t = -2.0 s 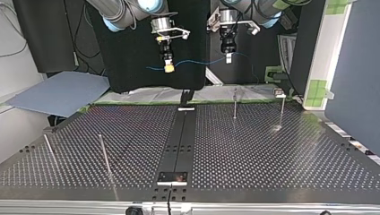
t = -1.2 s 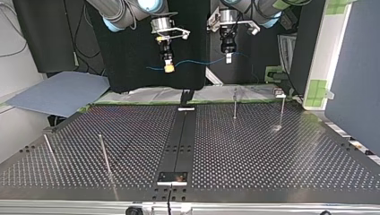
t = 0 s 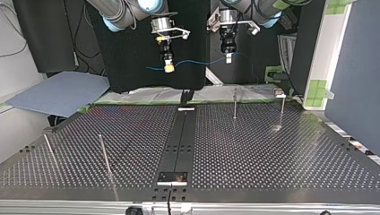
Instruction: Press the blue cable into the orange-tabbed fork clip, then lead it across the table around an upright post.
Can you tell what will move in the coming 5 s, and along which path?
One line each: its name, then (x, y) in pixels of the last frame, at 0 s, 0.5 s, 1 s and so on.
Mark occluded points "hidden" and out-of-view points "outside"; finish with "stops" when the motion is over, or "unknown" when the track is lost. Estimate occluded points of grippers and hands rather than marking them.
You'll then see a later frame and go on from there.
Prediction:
blue cable: (210, 63) (210, 63) (210, 63) (210, 63) (210, 63) (210, 63) (211, 60) (213, 53) (213, 55) (213, 57) (209, 66)
robot's left gripper: (229, 62) (229, 62) (229, 62) (229, 62) (229, 62) (229, 62) (229, 62) (233, 50) (234, 50) (235, 52) (236, 62)
robot's right gripper: (170, 68) (170, 68) (170, 68) (170, 68) (170, 68) (170, 68) (170, 68) (172, 58) (173, 59) (175, 64) (176, 76)

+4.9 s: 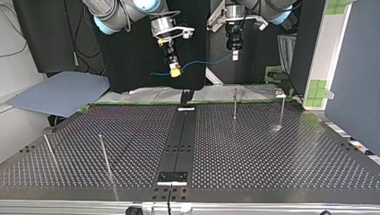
blue cable: (211, 63) (204, 79) (205, 85) (208, 82) (209, 82) (210, 81) (209, 79) (209, 80) (211, 84) (213, 86) (215, 87)
robot's left gripper: (235, 59) (243, 74) (252, 88) (254, 79) (249, 78) (248, 76) (245, 80) (244, 82) (246, 85) (248, 88) (250, 87)
robot's right gripper: (176, 73) (167, 90) (167, 89) (168, 87) (173, 84) (177, 82) (177, 80) (177, 82) (180, 88) (183, 88) (185, 91)

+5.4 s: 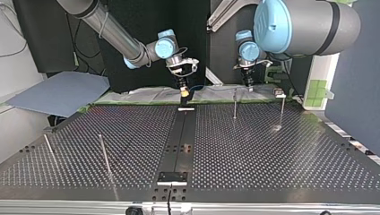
blue cable: (216, 88) (217, 89) (217, 89) (217, 89) (217, 89) (216, 90) (216, 90) (214, 94) (213, 97) stops
robot's left gripper: (251, 91) (252, 91) (251, 87) (252, 95) (251, 95) (250, 93) (250, 97) (250, 104) (254, 106) stops
robot's right gripper: (186, 92) (186, 92) (187, 91) (187, 91) (186, 92) (186, 92) (185, 92) (182, 95) (177, 99) (171, 106) (171, 103)

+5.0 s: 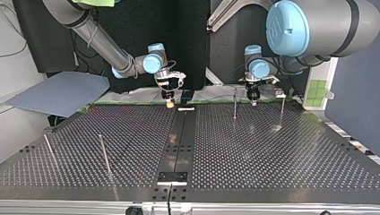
robot's left gripper: (254, 104) (252, 102) (249, 96) (248, 89) (244, 88) (242, 89) (240, 88) (239, 87) (237, 86) (236, 85) (232, 87)

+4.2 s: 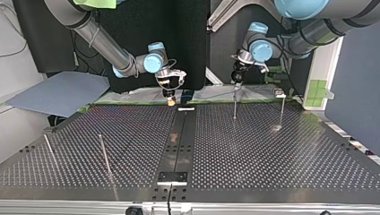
robot's left gripper: (235, 86) (235, 86) (228, 90) (228, 90) (229, 92) (227, 96) (227, 98) (226, 100) (226, 100) (228, 99) (225, 102)

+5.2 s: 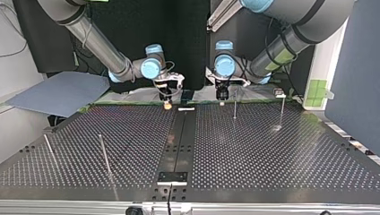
blue cable: (208, 102) (206, 109) (204, 115) (201, 122) (198, 128) (194, 137) (190, 144) (180, 153) (170, 159) (158, 164) (148, 163)
robot's left gripper: (222, 105) (220, 109) (215, 117) (211, 123) (211, 131) (209, 142) (203, 149) (194, 159) (185, 164) (175, 166) (160, 164)
robot's right gripper: (169, 105) (166, 113) (161, 123) (155, 133) (149, 139) (146, 143) (139, 152) (121, 158) (102, 164) (84, 166) (73, 165)

